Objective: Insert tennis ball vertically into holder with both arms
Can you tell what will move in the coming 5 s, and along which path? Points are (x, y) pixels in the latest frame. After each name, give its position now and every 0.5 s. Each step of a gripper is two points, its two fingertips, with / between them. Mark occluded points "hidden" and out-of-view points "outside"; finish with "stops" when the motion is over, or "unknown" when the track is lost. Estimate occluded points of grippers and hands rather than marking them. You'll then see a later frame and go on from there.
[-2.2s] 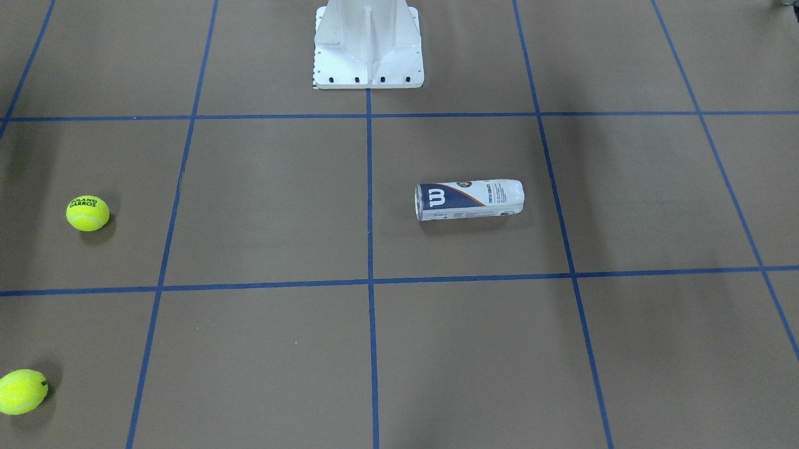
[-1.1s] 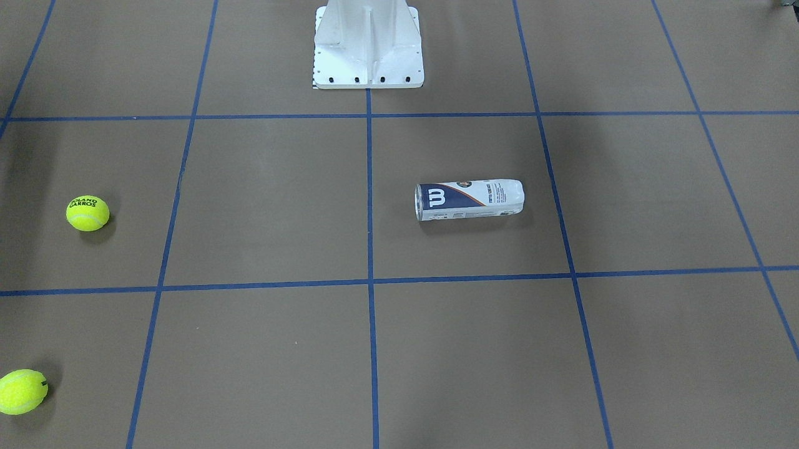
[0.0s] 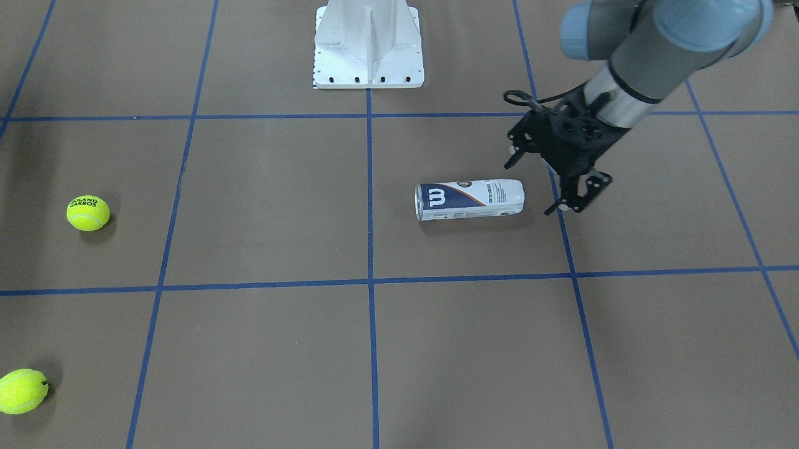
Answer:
white and navy tennis ball can: (468, 200) (468, 200) (468, 200) (468, 200) (468, 200) (468, 200) (454, 198) (434, 197) (417, 199) (411, 215) (404, 232)
robot's left gripper: (553, 211)/(516, 169) (460, 201)/(437, 163) (443, 205)/(430, 169) (426, 213)/(416, 179) (425, 217)/(418, 184) (425, 218)/(419, 185) (422, 217)/(416, 185) (410, 216)/(405, 189) (369, 209)/(351, 183) (363, 207)/(325, 182) (415, 231)/(368, 208)

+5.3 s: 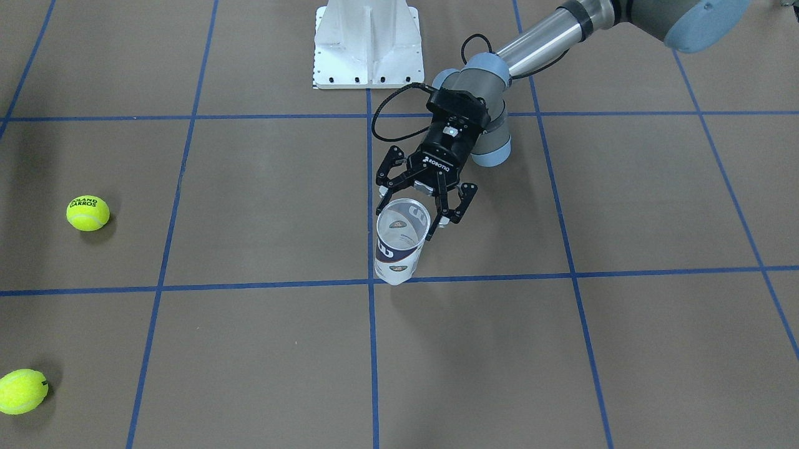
robot's left gripper: (424, 236)/(380, 213) (421, 238)/(378, 217) (421, 243)/(379, 222) (428, 241)/(378, 218) (421, 222)/(366, 194) (459, 196)/(392, 168) (514, 221)/(445, 194) (563, 216)/(499, 194) (541, 210)/(488, 199) (492, 192)/(443, 181) (488, 192)/(439, 182)
robot's right gripper: outside outside outside outside outside outside outside outside outside outside (67, 207)/(19, 208)

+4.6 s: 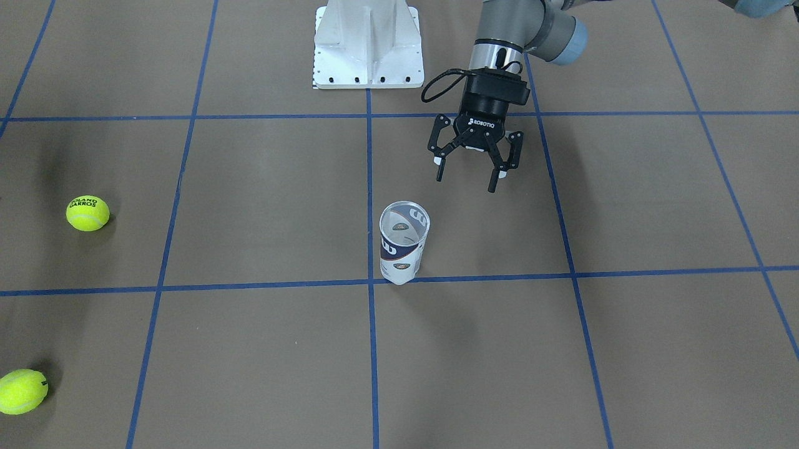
yellow tennis ball: (87, 213) (87, 213) (87, 213) (87, 213) (87, 214) (87, 217) (98, 221) (109, 224) (134, 223) (158, 222) (178, 223)
robot's left gripper: (489, 192)/(441, 181) (488, 193)/(439, 182) (491, 193)/(442, 183) (492, 193)/(442, 183) (493, 193)/(443, 183) (494, 193)/(444, 184) (484, 192)/(436, 183) (454, 199)/(409, 189) (438, 214)/(394, 205) (431, 228)/(385, 219) (428, 244)/(380, 235)
robot's right gripper: outside (73, 207)/(26, 209) (92, 207)/(45, 210) (99, 208)/(53, 210) (110, 207)/(67, 209) (109, 211)/(77, 214) (111, 213)/(78, 218) (134, 218)/(99, 223) (164, 216)/(127, 220) (188, 216)/(150, 220) (207, 217)/(169, 220)

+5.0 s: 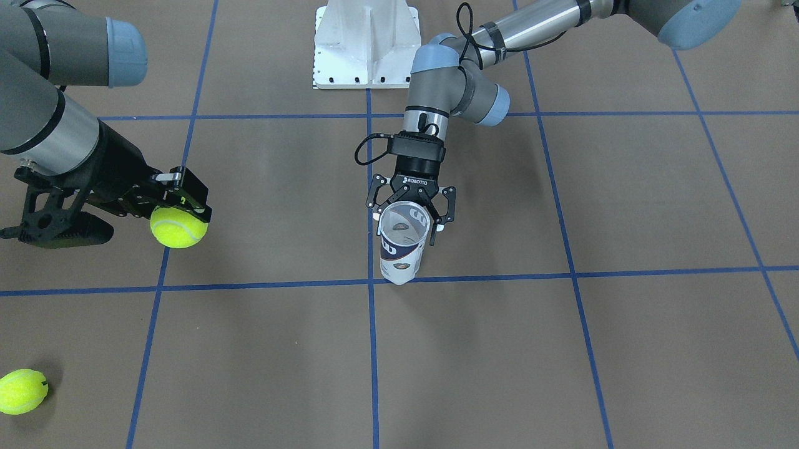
yellow tennis ball: (178, 223) (202, 224) (225, 224) (266, 227) (325, 232) (384, 237) (391, 234) (396, 234) (396, 241) (396, 247) (399, 252)
robot's left gripper: (428, 244)/(380, 235) (425, 257)/(378, 249) (423, 260)/(377, 252) (415, 260)/(376, 253) (406, 261)/(375, 255) (407, 262)/(376, 256) (408, 264)/(377, 258) (409, 266)/(378, 259) (409, 266)/(378, 260) (411, 268)/(379, 261) (414, 271)/(381, 264)
robot's right gripper: (207, 217)/(169, 220) (221, 214)/(183, 218) (245, 217)/(206, 220) (296, 219)/(255, 221) (372, 229)/(329, 232) (404, 228)/(363, 231) (409, 220)/(369, 223) (416, 214)/(361, 218) (419, 209)/(362, 214) (362, 248)/(303, 252) (161, 328)/(95, 344)

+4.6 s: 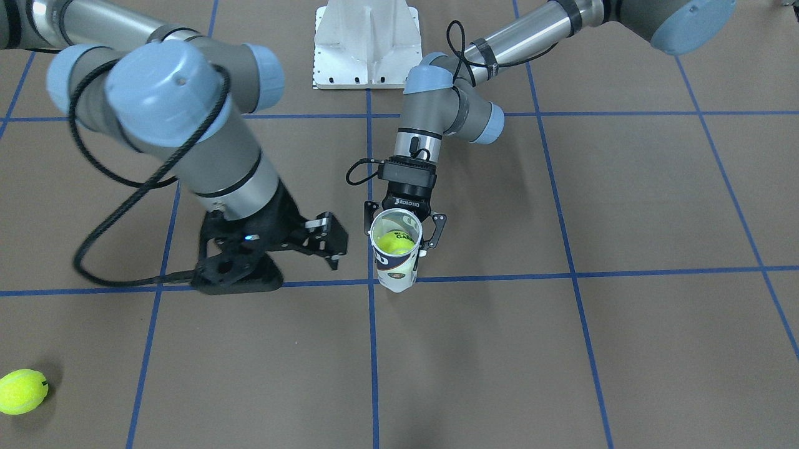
yellow tennis ball: (396, 248) (400, 253) (404, 257) (406, 260) (407, 261) (407, 261) (405, 259) (403, 258) stops
yellow tennis ball: (21, 392) (21, 392) (21, 392) (21, 392) (21, 392) (16, 394) (81, 374) (173, 344) (266, 314) (334, 271) (401, 226)
robot's left gripper: (411, 268)/(379, 262) (415, 272)/(381, 265) (420, 278)/(386, 271) (422, 280)/(387, 273) (422, 281)/(388, 274) (423, 281)/(388, 274) (421, 280)/(386, 273) (421, 280)/(386, 273) (417, 277)/(383, 269) stops
robot's right gripper: (333, 263)/(274, 268) (133, 341)/(66, 359) (45, 392)/outside (39, 390)/outside (40, 385)/outside (41, 379)/outside (42, 384)/outside (103, 387)/(59, 404) (278, 311)/(235, 322) (388, 231)/(343, 243) (423, 214)/(381, 224)

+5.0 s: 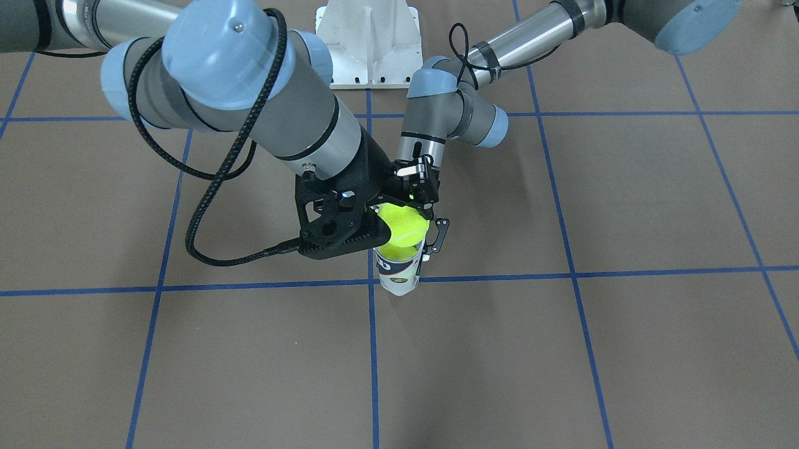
yellow tennis ball: (402, 226) (402, 231) (401, 236) (401, 242) (404, 254) stops
robot's left gripper: (414, 273)/(380, 266) (414, 273)/(380, 266) (414, 273)/(381, 265) (416, 272)/(381, 265) (426, 270)/(378, 261) (425, 269)/(378, 259) (426, 268)/(379, 258) (429, 250)/(384, 239) (435, 210)/(391, 199) (484, 190)/(436, 177) (596, 231)/(535, 227)
robot's right gripper: (424, 214)/(381, 224) (423, 217)/(382, 226) (423, 219)/(374, 227) (428, 217)/(370, 226) (430, 214)/(371, 223) (430, 213)/(371, 222) (427, 206)/(368, 216) (409, 200)/(346, 210) (377, 206)/(310, 215) (225, 237)/(163, 247) (79, 276)/(19, 289)

